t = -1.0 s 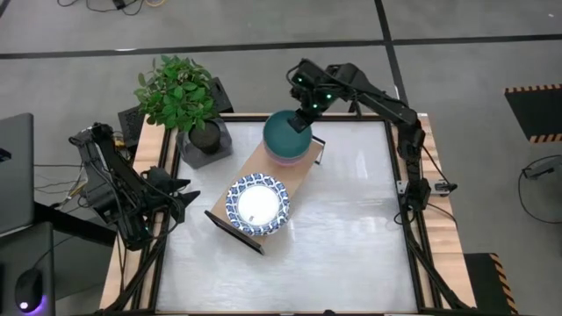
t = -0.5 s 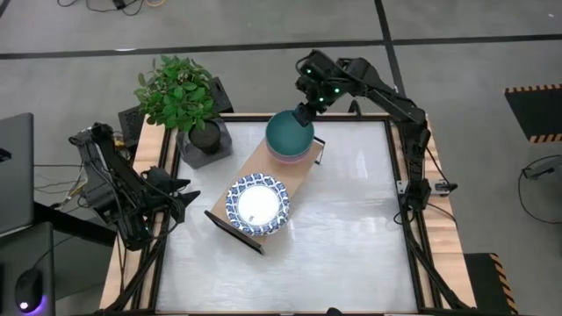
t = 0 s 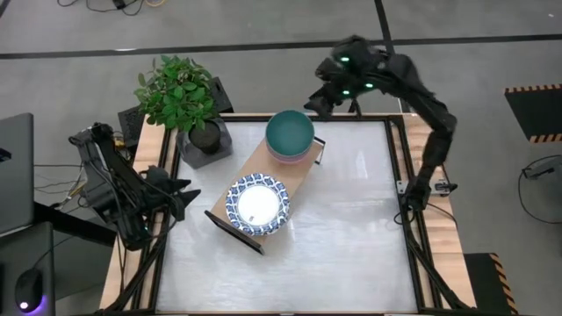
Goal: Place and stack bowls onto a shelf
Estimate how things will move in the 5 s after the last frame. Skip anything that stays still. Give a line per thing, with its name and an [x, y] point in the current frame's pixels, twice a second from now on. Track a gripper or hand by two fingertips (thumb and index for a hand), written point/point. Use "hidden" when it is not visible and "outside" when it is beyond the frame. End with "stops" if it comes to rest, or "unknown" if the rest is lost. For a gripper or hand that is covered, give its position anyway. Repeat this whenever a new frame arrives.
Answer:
robot's left gripper: [192, 182]/[200, 191] [191, 182]/[199, 191] [179, 152]/[182, 162] [175, 163]/[169, 176] [182, 211]/[183, 219] [175, 237]/[165, 248] [155, 256]/[133, 263] [161, 240]/[138, 247] [160, 213]/[137, 220] [212, 211]/[201, 224] [219, 201]/[214, 215]
robot's right gripper: [304, 107]/[309, 100] [384, 121]/[385, 109] [402, 141]/[400, 130] [391, 158]/[386, 148] [381, 165]/[376, 156] [371, 174]/[365, 165] [371, 184]/[365, 174] [369, 173]/[364, 165] [402, 160]/[394, 150] [356, 188]/[354, 180] [352, 195]/[350, 185]

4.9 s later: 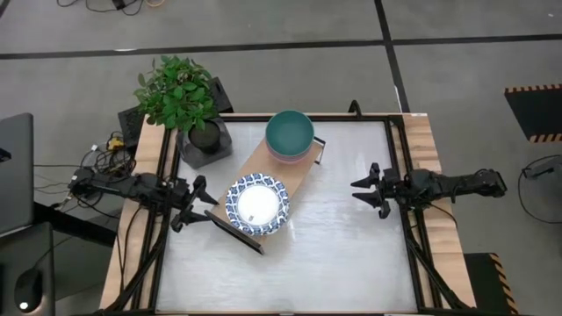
human hand: outside outside outside outside outside outside [0, 301]/[5, 281] [6, 300]/[17, 280] stops
robot's left gripper: [219, 205]/[211, 219] [220, 191]/[216, 206] stops

